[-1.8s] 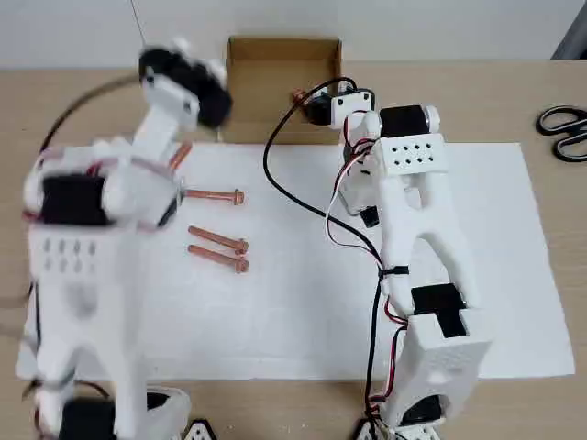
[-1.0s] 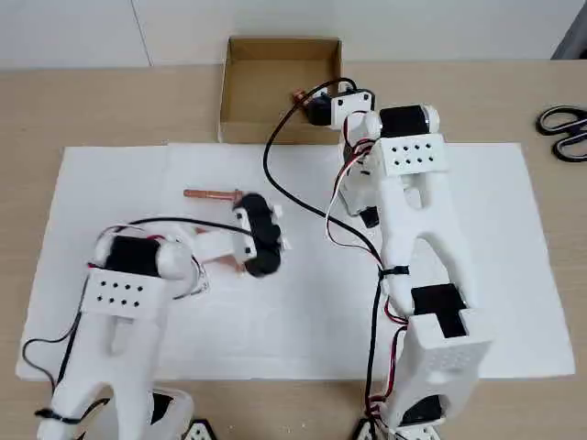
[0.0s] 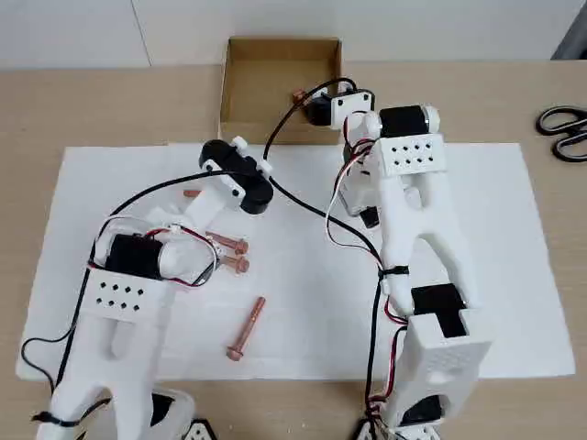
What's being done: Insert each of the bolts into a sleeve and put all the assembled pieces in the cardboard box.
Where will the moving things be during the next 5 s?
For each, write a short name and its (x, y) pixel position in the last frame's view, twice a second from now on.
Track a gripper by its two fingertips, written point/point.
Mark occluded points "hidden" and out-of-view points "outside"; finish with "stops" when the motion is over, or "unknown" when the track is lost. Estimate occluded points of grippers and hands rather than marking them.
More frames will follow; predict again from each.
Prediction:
black sleeve: (369, 214) (372, 214) (401, 204) (419, 199) stops
left gripper: (188, 258)/(204, 277) (186, 261)/(200, 280) (179, 259)/(197, 272) (194, 276)/(217, 282) (226, 308)/(251, 310) (232, 316)/(260, 319) (233, 322)/(260, 326) (235, 325)/(255, 328) (237, 324)/(251, 327) (236, 323)/(258, 327) (235, 325)/(264, 329)
right gripper: (360, 212)/(375, 206) (363, 212)/(378, 206) (392, 202)/(408, 197) (410, 197)/(426, 193) stops

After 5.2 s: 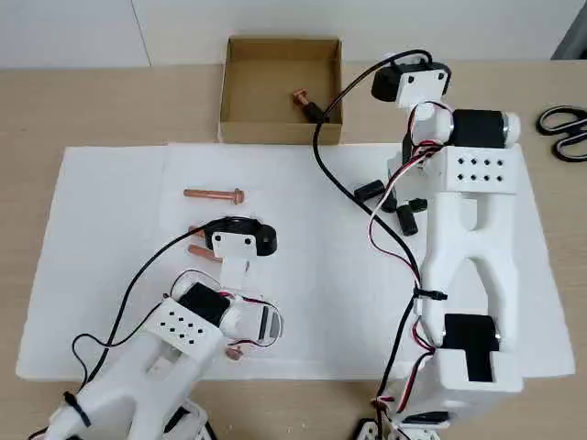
copper bolt: (246, 327) (245, 327) (247, 327) (259, 287) (201, 234) (209, 259) (213, 263) (217, 266) stops
left gripper: (235, 325)/(264, 329) (236, 326)/(258, 329) (241, 326)/(252, 329) (252, 290)/(263, 292) (194, 238)/(205, 240) (200, 258)/(205, 268) (205, 260)/(208, 270) (209, 262)/(211, 273) (212, 262)/(213, 275) (211, 257)/(213, 276) (203, 233)/(212, 253)

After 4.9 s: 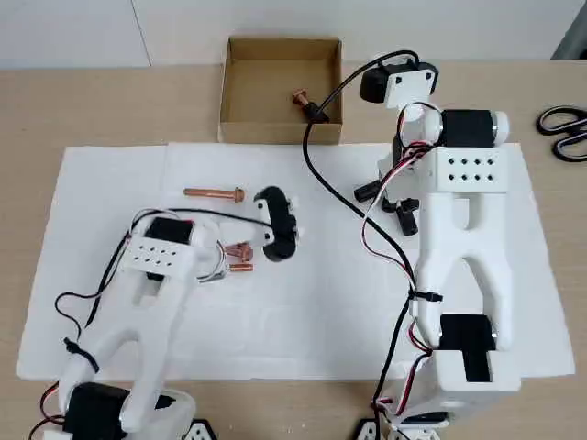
copper bolt: (220, 269) (220, 269) (220, 269) (220, 269) (219, 271) (218, 276) (216, 281) (203, 284) (195, 289) (182, 284) (172, 284)
left gripper: (207, 237)/(212, 259) (186, 214)/(214, 225) (167, 226)/(200, 219) (176, 255)/(201, 236) (193, 270)/(211, 253) (197, 274)/(210, 261) (201, 277)/(209, 267) (194, 273)/(204, 269) (187, 272)/(199, 270) (176, 268)/(188, 267) (166, 269)/(180, 269)

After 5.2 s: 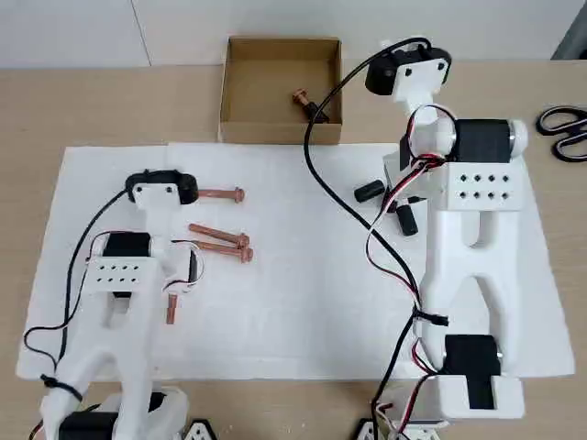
copper bolt: (173, 291) (178, 294) (183, 297) (185, 298) (186, 298) (183, 291) (166, 263) (151, 223) (192, 208) (195, 207) (234, 194)
left gripper: (168, 274)/(183, 276) (172, 277)/(190, 280) (177, 279)/(196, 283) (181, 281)/(199, 286) (183, 281)/(198, 286) (181, 275)/(193, 279) (163, 248)/(174, 249) (146, 212)/(159, 210) (186, 202)/(203, 198) (190, 201)/(207, 197) (228, 186)/(246, 184)
right gripper: (406, 193)/(423, 189) (406, 193)/(423, 189) (406, 193)/(423, 189) (406, 193)/(423, 189) (406, 193)/(423, 189) (406, 193)/(423, 189) (410, 188)/(426, 183) (404, 169)/(423, 161) (362, 178)/(382, 170) (356, 203)/(376, 194) (330, 226)/(351, 218)

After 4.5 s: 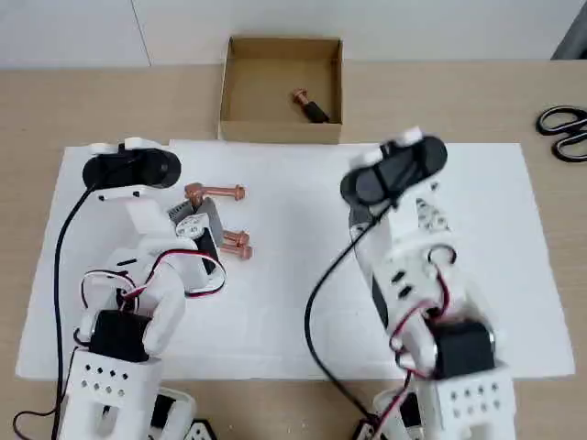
copper bolt: (195, 207) (234, 194) (271, 191) (295, 196) (298, 193) (305, 208) (303, 221) (304, 232) (307, 241) (310, 250) (311, 254)
left gripper: (190, 201)/(207, 197) (228, 186)/(246, 184) (265, 183)/(284, 182) (290, 188)/(308, 187) (293, 185)/(311, 183) (300, 201)/(318, 199) (298, 213)/(317, 211) (298, 223)/(318, 222) (299, 228)/(321, 232) (298, 231)/(325, 240) (253, 223)/(295, 229)
right gripper: (356, 203)/(376, 194) (330, 226)/(351, 218) (310, 246)/(332, 237) (304, 254)/(325, 244) stops

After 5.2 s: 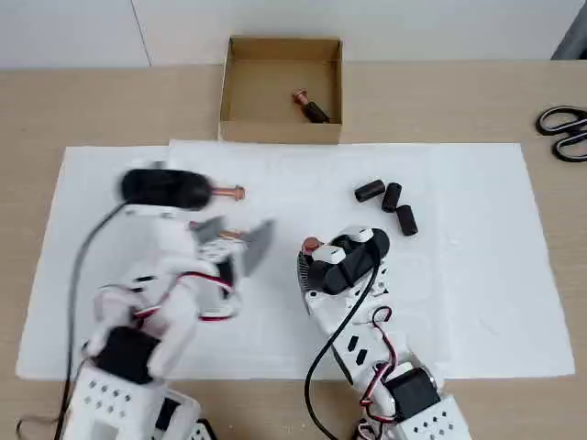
copper bolt: (312, 255) (368, 244) (358, 140) (350, 57) hidden hidden (293, 108) (282, 117) stops
copper bolt with black sleeve: (311, 106) (311, 106) (311, 106) (311, 106) hidden hidden hidden (327, 103) stops
left gripper: (224, 217)/(273, 219) (123, 234)/(176, 224) (116, 242)/(173, 234) (110, 248)/(170, 243) stops
right gripper: (301, 254)/(324, 245) (355, 240)/(377, 234) (348, 144)/(367, 137) (334, 69)/(350, 63) (302, 82)/(317, 77) (302, 93)/(316, 88) (303, 88)/(338, 72) (323, 58)/(361, 43) (361, 47)/(411, 33) (410, 29)/(486, 20) (435, 170)/(486, 170)

